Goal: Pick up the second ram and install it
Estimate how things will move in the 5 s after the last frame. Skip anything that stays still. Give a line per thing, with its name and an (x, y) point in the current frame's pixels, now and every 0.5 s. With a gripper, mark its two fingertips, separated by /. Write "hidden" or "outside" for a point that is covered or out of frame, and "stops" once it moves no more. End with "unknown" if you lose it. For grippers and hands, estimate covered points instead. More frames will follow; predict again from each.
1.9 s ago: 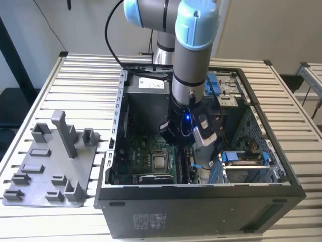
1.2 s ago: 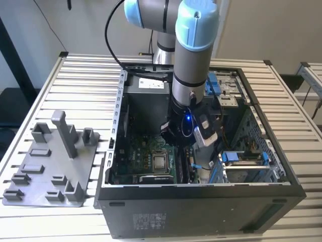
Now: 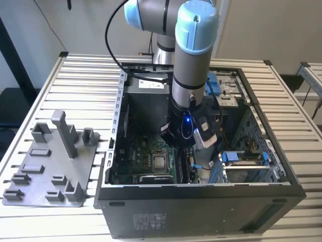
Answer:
black robot gripper: (178, 149)/(183, 149) (178, 149)/(183, 149) (178, 146)/(183, 146) (179, 142)/(184, 142) stops

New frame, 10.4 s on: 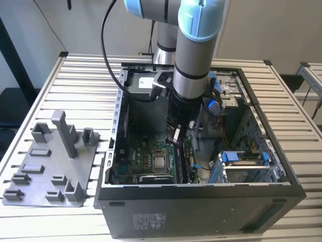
black robot gripper: (181, 145)/(183, 143) (181, 145)/(183, 143) (181, 145)/(183, 143) (182, 145)/(183, 143) (182, 145)/(183, 143) (183, 145)/(183, 143) (183, 146)/(183, 144) (184, 147)/(184, 145) (184, 148)/(184, 146) stops

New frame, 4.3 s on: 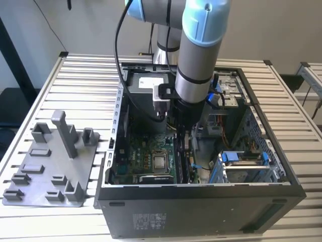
black robot gripper: (185, 149)/(185, 147) (185, 150)/(185, 148) (185, 151)/(185, 149) (186, 152)/(186, 150) (186, 153)/(186, 151) (185, 155)/(185, 153) (186, 152)/(186, 150) (187, 148)/(187, 146) (187, 142)/(187, 140) stops

